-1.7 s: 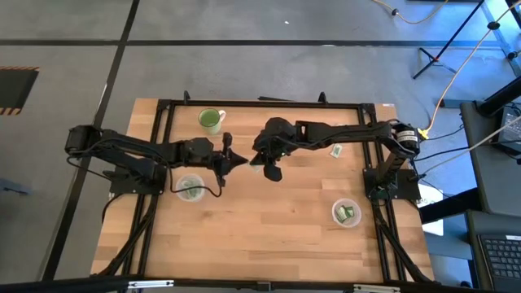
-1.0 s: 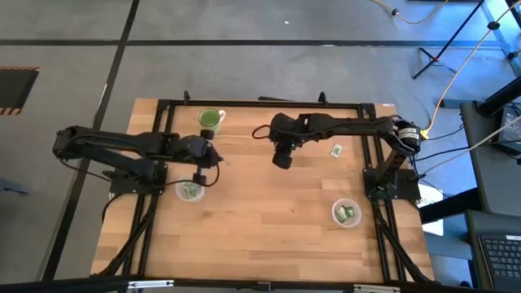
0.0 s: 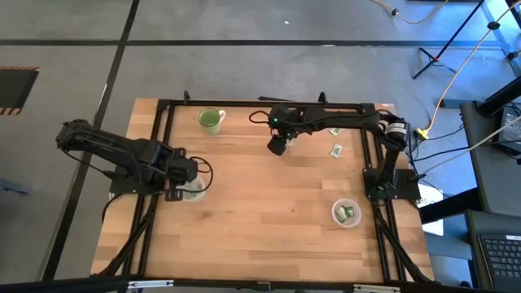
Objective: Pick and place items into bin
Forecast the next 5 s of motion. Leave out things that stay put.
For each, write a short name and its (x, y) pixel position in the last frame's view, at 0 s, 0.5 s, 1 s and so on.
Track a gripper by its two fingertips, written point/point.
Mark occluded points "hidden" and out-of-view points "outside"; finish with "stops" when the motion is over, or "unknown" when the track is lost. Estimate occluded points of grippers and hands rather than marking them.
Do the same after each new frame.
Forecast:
green and white packet: (290, 140) (290, 140) (290, 140) hidden hidden hidden hidden hidden (271, 145) (259, 159) (250, 167)
robot's left gripper: (185, 181)/(185, 181) (188, 174)/(188, 179) (202, 166)/(202, 171) (203, 162)/(203, 166) (203, 162)/(203, 166) (203, 162)/(203, 166) (203, 162)/(203, 166) (207, 156)/(207, 161) (227, 153)/(227, 157) (243, 161)/(242, 164) (245, 163)/(244, 166)
robot's right gripper: (274, 140)/(280, 131) (278, 134)/(285, 125) (288, 131)/(295, 125) (293, 142)/(299, 137) (294, 143)/(299, 139) (291, 146)/(295, 142) (293, 148)/(295, 146) (296, 147)/(296, 146) (271, 158)/(271, 158) (259, 172)/(259, 172) (254, 171)/(254, 171)

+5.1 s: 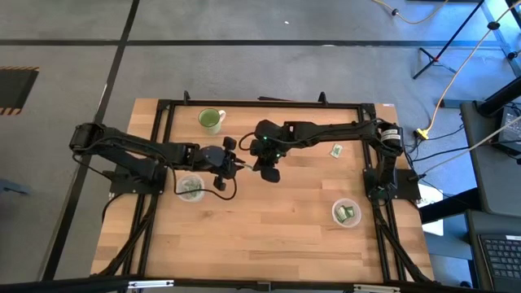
green and white packet: (249, 167) (246, 168) (246, 167) (248, 168) (248, 168) (244, 169) (221, 178) (206, 182) (197, 183) (193, 186) (192, 190)
robot's left gripper: (245, 163)/(244, 166) (243, 165)/(243, 165) (244, 167)/(244, 169) (244, 164)/(243, 168) (244, 166)/(244, 166) (244, 166)/(244, 166) (220, 164)/(220, 164) (193, 187)/(193, 187) (184, 187)/(184, 187) (185, 190)/(185, 190) (186, 184)/(187, 188)
robot's right gripper: (253, 171)/(253, 171) (250, 172)/(250, 171) (250, 170)/(250, 170) (252, 171)/(252, 171) (253, 171)/(253, 171) (255, 174)/(255, 169) (269, 164)/(271, 156) (268, 156)/(270, 148) stops

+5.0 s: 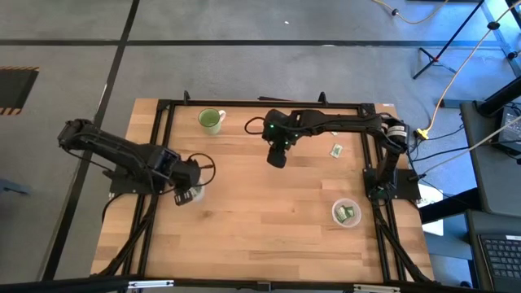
robot's left gripper: (186, 184)/(187, 188) (215, 162)/(215, 168) (229, 161)/(227, 166) stops
robot's right gripper: (269, 156)/(271, 148) (306, 141)/(313, 135) (327, 150)/(332, 144) (328, 157)/(335, 152) (334, 156)/(338, 153) (335, 156)/(337, 155) (333, 157)/(334, 156) (332, 158)/(332, 158) (324, 161)/(325, 160) (303, 169)/(303, 169) (302, 170)/(302, 170)

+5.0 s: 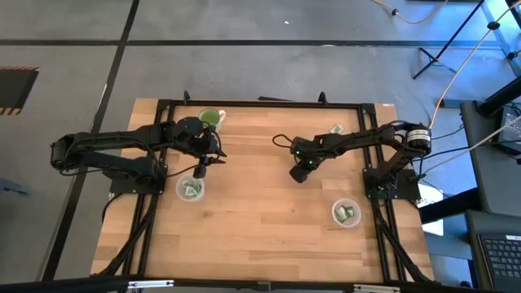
green and white packet: hidden (291, 168) (282, 176) (280, 176) stops
robot's left gripper: (226, 157)/(225, 162) (241, 156)/(240, 161) (260, 162)/(258, 166) (262, 159)/(260, 163) (262, 160)/(260, 164) (263, 168)/(260, 171) (271, 169)/(267, 171) (271, 174)/(267, 176) stops
robot's right gripper: (302, 170)/(302, 170) (293, 176)/(293, 175) (286, 185)/(286, 185) (283, 184)/(283, 183) (282, 182)/(282, 182) (279, 184)/(279, 184) (279, 186)/(279, 186) (279, 187)/(279, 187) (278, 187)/(278, 187) (277, 187)/(277, 187) (283, 186)/(283, 186)

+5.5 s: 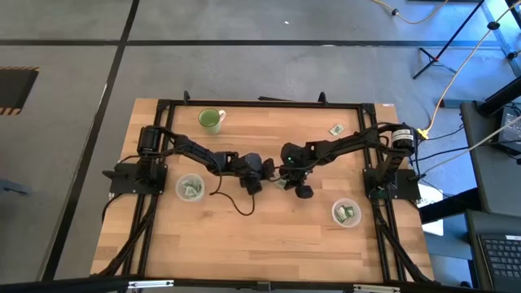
green and white packet: (282, 183) (282, 183) (283, 184) (283, 183) (283, 182) (283, 180) (270, 177) (240, 172) (211, 174) (194, 185) (192, 189)
robot's left gripper: (274, 176)/(270, 178) (279, 178)/(275, 180) (275, 176)/(271, 178) (277, 181)/(273, 183) (277, 183)/(275, 184) (276, 182)/(276, 182) (274, 176)/(274, 176) (243, 161)/(243, 161) (204, 174)/(203, 174) (186, 182)/(186, 182) (189, 183)/(189, 184)
robot's right gripper: (289, 191)/(289, 191) (289, 192)/(289, 192) (290, 192)/(290, 192) (290, 192)/(290, 192) (289, 192)/(289, 192) (287, 192)/(287, 190) (291, 180)/(290, 173) (296, 165)/(296, 158) (295, 149)/(298, 141) (293, 144)/(297, 137) (292, 142)/(295, 135)

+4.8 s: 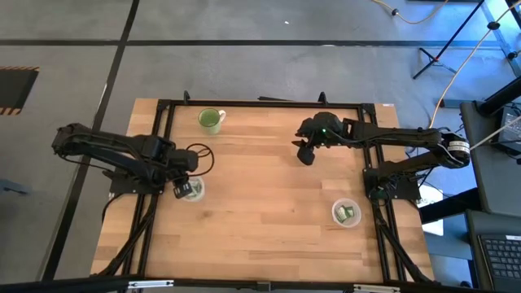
green and white packet: hidden hidden (336, 129) (336, 129) hidden hidden hidden hidden (270, 148) (268, 157) (264, 168)
robot's left gripper: (187, 183)/(187, 183) (192, 178)/(192, 182) (218, 158)/(217, 164) (219, 144)/(218, 149) (222, 138)/(221, 143) (222, 138)/(221, 142) (222, 138)/(221, 142) (222, 138)/(221, 142) (226, 142)/(225, 148) (245, 150)/(243, 156) (258, 160)/(254, 168)
robot's right gripper: (292, 143)/(295, 135) (292, 142)/(295, 135) (304, 132)/(309, 127) (324, 125)/(329, 123) (328, 132)/(333, 129) (330, 135)/(334, 133) (332, 133)/(332, 133) (322, 130)/(322, 130) (276, 147)/(276, 147) (272, 173)/(272, 173) (269, 177)/(269, 177)

